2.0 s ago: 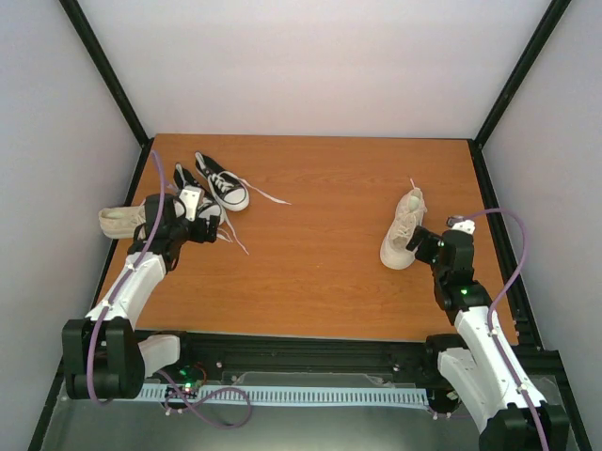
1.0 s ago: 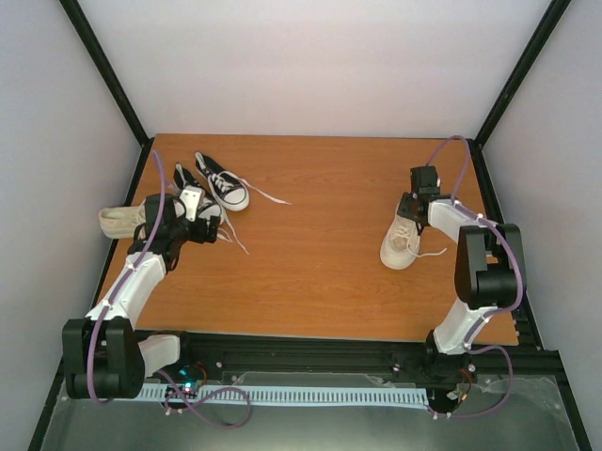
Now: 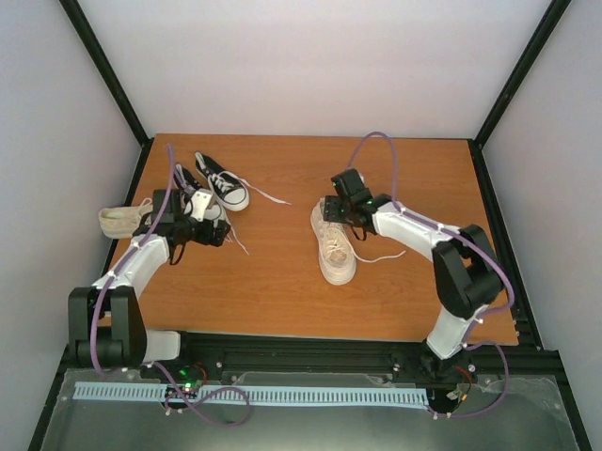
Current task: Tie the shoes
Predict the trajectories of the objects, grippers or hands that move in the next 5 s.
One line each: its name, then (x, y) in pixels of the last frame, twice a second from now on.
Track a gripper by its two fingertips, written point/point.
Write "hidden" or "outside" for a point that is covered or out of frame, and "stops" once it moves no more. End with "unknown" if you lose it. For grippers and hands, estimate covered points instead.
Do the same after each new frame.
robot's left gripper: (202, 218)/(231, 228) (330, 220)/(334, 251) (364, 237)/(364, 261) (356, 240)/(356, 241) (294, 193)/(295, 194) (283, 216)/(283, 216) (282, 221)/(282, 221) (270, 237)/(283, 244) (259, 215)/(276, 222) (267, 219)/(269, 220) (278, 195)/(278, 195)
robot's right gripper: (328, 208)/(351, 210) (395, 205)/(419, 213) (397, 215)/(421, 224) (395, 212)/(416, 219) (363, 204)/(382, 207) (365, 211)/(388, 214) (376, 215)/(381, 216) (397, 222)/(398, 222) (395, 209)/(396, 209) (396, 207)/(396, 207) (371, 196)/(371, 196)

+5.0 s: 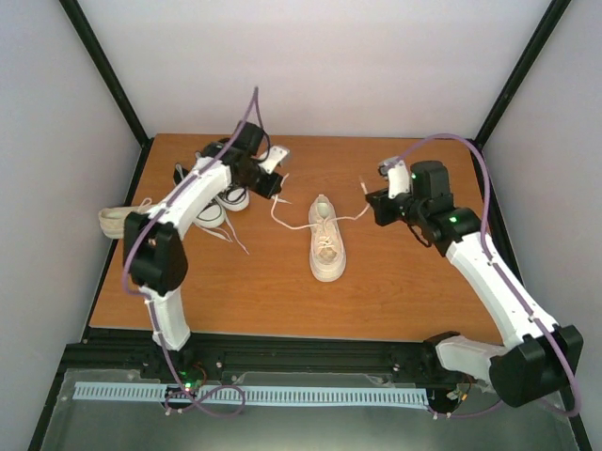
robot's left gripper: (279, 191)/(280, 191) (294, 206)/(294, 206) (295, 213)/(295, 213) (311, 203)/(311, 204) (294, 199)/(294, 199) (296, 205)/(296, 205) (299, 207)/(299, 207) (297, 204)/(304, 213) (299, 221)/(308, 230) (303, 227)/(308, 232) (305, 218)/(305, 219)
robot's right gripper: (366, 197)/(367, 197) (300, 198)/(301, 197) (292, 203)/(303, 195) (324, 199)/(337, 190) (371, 174)/(394, 166) (319, 215)/(330, 189) (310, 203)/(313, 194) (316, 198)/(316, 198) (319, 200)/(319, 200) (320, 205)/(320, 205) (314, 196)/(314, 195)

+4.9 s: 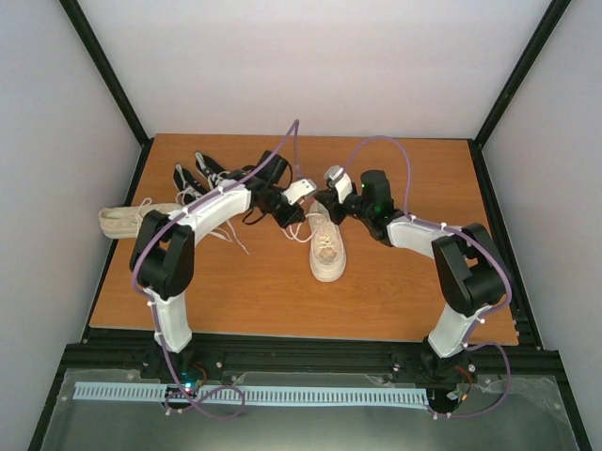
robot's left gripper: (304, 220)/(304, 220) (305, 217)/(305, 218) (306, 216)/(306, 216) (307, 214)/(307, 214) (307, 215)/(307, 215) (303, 216)/(305, 219) (295, 214)/(305, 230) (274, 207)/(284, 214) (277, 221)/(284, 226) (280, 222)/(289, 229) (285, 225)/(285, 226)
robot's right gripper: (315, 196)/(315, 196) (309, 213)/(310, 212) (319, 226)/(328, 217) (320, 225)/(328, 212) (314, 222)/(320, 212) (317, 218)/(317, 218) stops

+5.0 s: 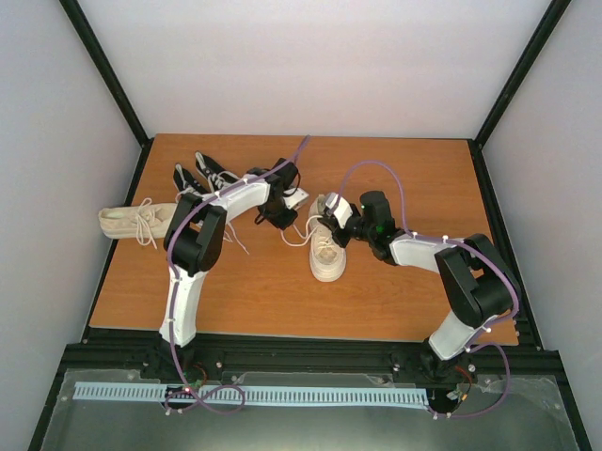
robot's left gripper: (284, 225)/(285, 226) (296, 208)/(296, 208) (305, 226)/(305, 226) (310, 226)/(310, 226) (311, 220)/(311, 220) (312, 223)/(312, 223) (311, 227)/(311, 227) (310, 228)/(310, 229) (310, 229)/(310, 229) (310, 231)/(310, 231) (302, 218)/(306, 232)
robot's right gripper: (318, 220)/(319, 219) (318, 219)/(318, 218) (319, 215)/(319, 215) (320, 214)/(321, 214) (319, 213)/(322, 208) (322, 214)/(330, 200) (324, 246)/(325, 237) (317, 231)/(317, 225) (315, 229)/(315, 220) (315, 228)/(315, 222) (318, 227)/(318, 226)

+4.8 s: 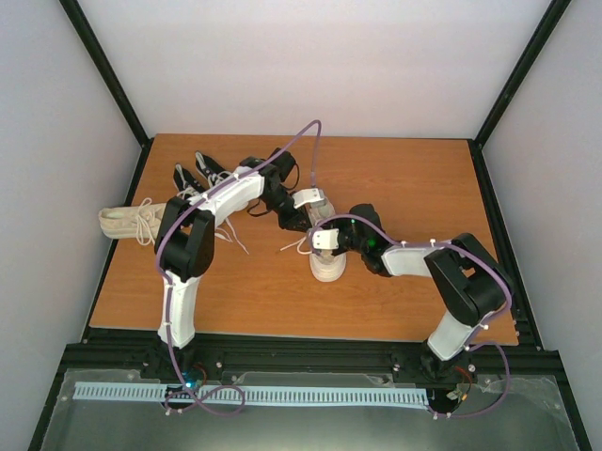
robot's left gripper: (309, 227)/(310, 232) (275, 222)/(284, 243) (278, 232)/(284, 252) (278, 239)/(278, 239) (260, 218)/(261, 218) (227, 207)/(227, 207) (227, 203)/(227, 203) (289, 238)/(289, 238) (304, 253)/(304, 253) (299, 179)/(299, 179) (311, 184)/(311, 184)
robot's right gripper: (316, 226)/(316, 225) (321, 229)/(321, 229) (323, 234)/(323, 234) (329, 236)/(329, 236) (372, 225)/(372, 225) (396, 233)/(397, 233) (411, 236)/(411, 236) (354, 245)/(354, 245) (343, 255)/(344, 255) (333, 237)/(346, 225) (316, 217)/(321, 207)

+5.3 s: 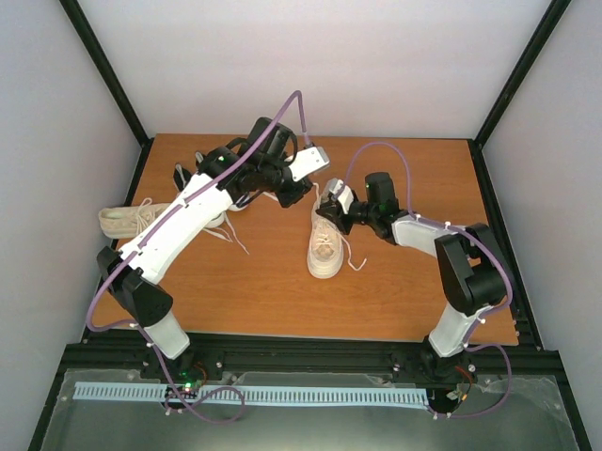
robot's left gripper: (311, 186)/(311, 186) (314, 259)/(314, 275) (312, 194)/(315, 203) (307, 207)/(310, 217) (315, 213)/(316, 224) (320, 215)/(320, 224) (323, 220)/(323, 224) stops
robot's right gripper: (317, 211)/(318, 209) (320, 207)/(320, 207) (320, 208)/(320, 208) (320, 208)/(320, 208) (320, 209)/(320, 209) (320, 209)/(320, 209) (320, 210)/(320, 210) (320, 211)/(320, 210) (320, 211)/(322, 208) (339, 212)/(348, 203) (355, 258)/(364, 247)

